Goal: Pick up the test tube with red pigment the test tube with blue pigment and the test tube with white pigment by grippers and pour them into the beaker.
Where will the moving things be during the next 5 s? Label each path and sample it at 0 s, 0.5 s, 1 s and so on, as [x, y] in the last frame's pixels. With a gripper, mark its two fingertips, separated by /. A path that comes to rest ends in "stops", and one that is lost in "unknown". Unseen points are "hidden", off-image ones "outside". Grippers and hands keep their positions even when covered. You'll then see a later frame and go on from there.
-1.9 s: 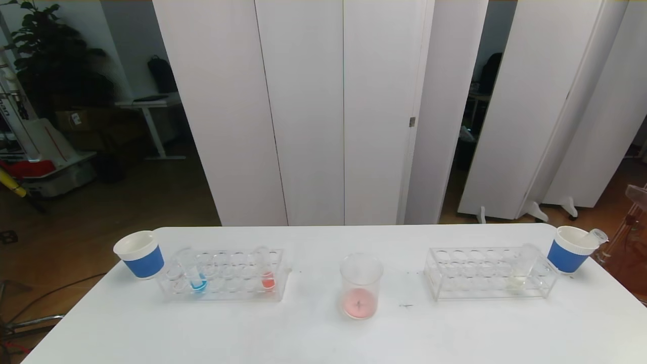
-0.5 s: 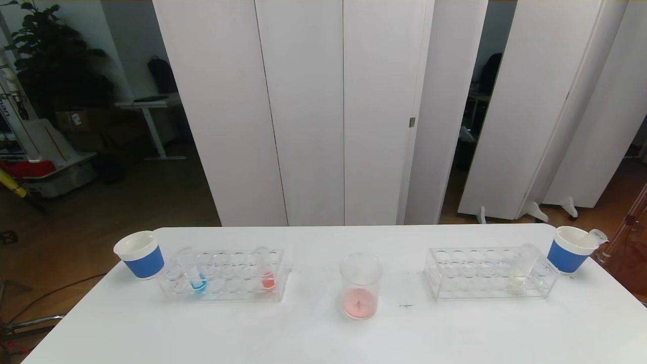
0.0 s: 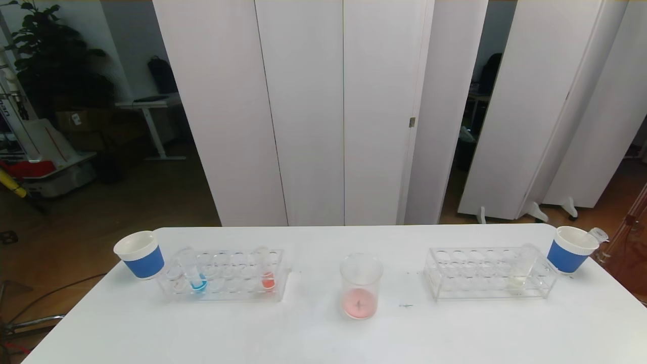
robot's left gripper: outside outside outside outside outside outside outside outside outside outside [36, 202]/[111, 196]

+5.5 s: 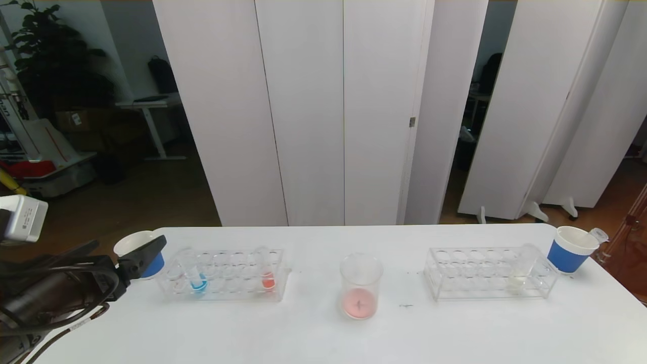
robot's left gripper: [96, 240]/[160, 234] [135, 252]/[190, 247] [152, 268]/[203, 261] [160, 266]/[209, 258] [165, 274]/[212, 265] [166, 269]/[212, 258] [165, 265]/[211, 253] [166, 264]/[211, 251] [184, 261]/[197, 257] stops

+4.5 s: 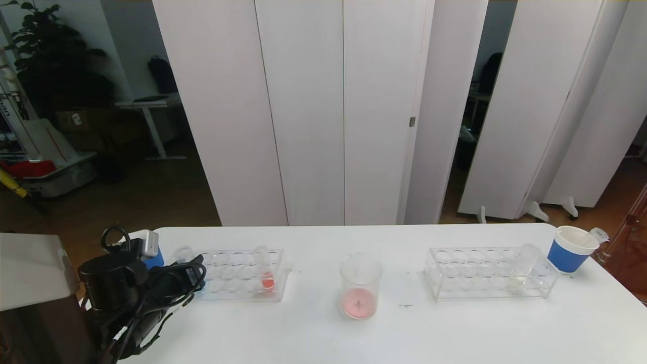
test tube for blue pigment: [191, 270] [191, 267] [185, 256] [183, 230] [181, 205] [182, 180] [203, 171] [240, 179] [272, 190] [296, 198] [315, 205]
robot's left gripper: [183, 260]/[198, 256] [185, 258]/[199, 254] [181, 246]/[196, 243] [178, 229]/[193, 227] [172, 197]/[187, 195] [177, 167]/[192, 166] [201, 155]/[214, 156] [238, 162]/[251, 167] [273, 171]/[285, 180] [300, 182]/[310, 195] [323, 184]/[332, 200]

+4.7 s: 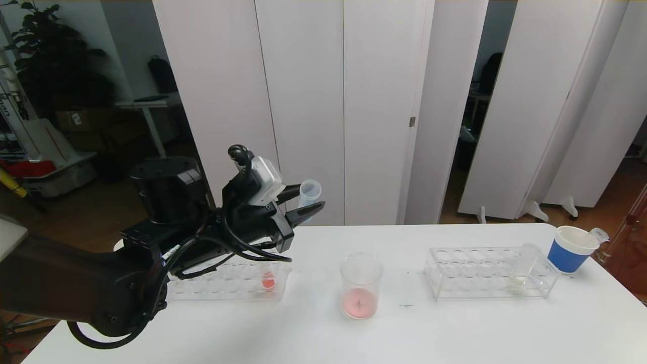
test tube for blue pigment: [307, 201] [321, 209] [334, 215] [340, 215] stops
robot's left gripper: [310, 185]/[320, 199] [334, 190]/[342, 206] [339, 200]/[345, 217] [345, 200]/[350, 217] [348, 202]/[352, 218] [346, 196]/[350, 212] [340, 198]/[344, 213] [337, 200]/[340, 214] [339, 199]/[342, 213] stops

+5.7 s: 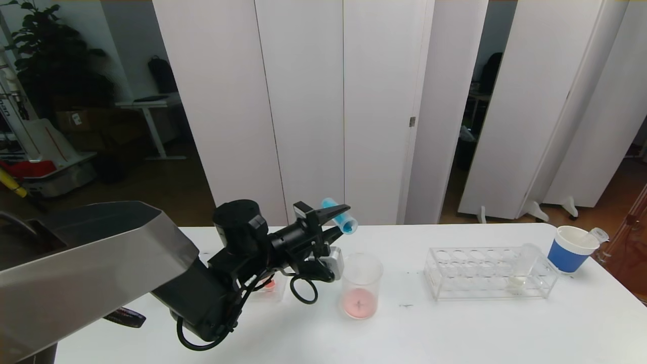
test tube for blue pigment: [340, 216] [340, 216] [341, 215] [341, 215] [341, 214] [341, 213] [341, 213] [340, 211] [339, 207] [337, 203] [329, 191]
robot's left gripper: [346, 205]/[349, 219] [346, 204]/[349, 218] [347, 205]/[349, 218] [347, 204]/[349, 218] [347, 203]/[350, 216] [348, 202]/[350, 215] [348, 203]/[350, 216] [347, 201]/[349, 214] [346, 197]/[349, 210] [345, 195]/[347, 208] [338, 183]/[341, 196]

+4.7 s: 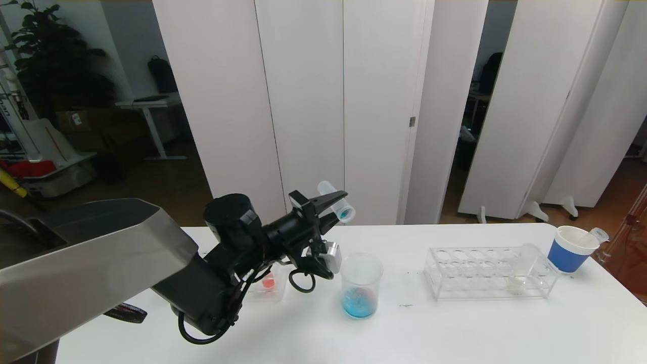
test tube for blue pigment: [337, 201] [322, 184] [313, 178] [305, 175] [303, 184] [301, 189] [282, 181] [221, 170] [161, 158] [134, 171] [134, 197]
robot's left gripper: [343, 192]/[346, 205] [328, 171]/[333, 185] [314, 162]/[324, 176] [307, 159]/[320, 170] [306, 171]/[320, 180] [303, 174]/[318, 180] [280, 166]/[297, 170] [222, 149]/[240, 150] [151, 139]/[170, 138] [108, 152]/[128, 151] [114, 186]/[132, 184]

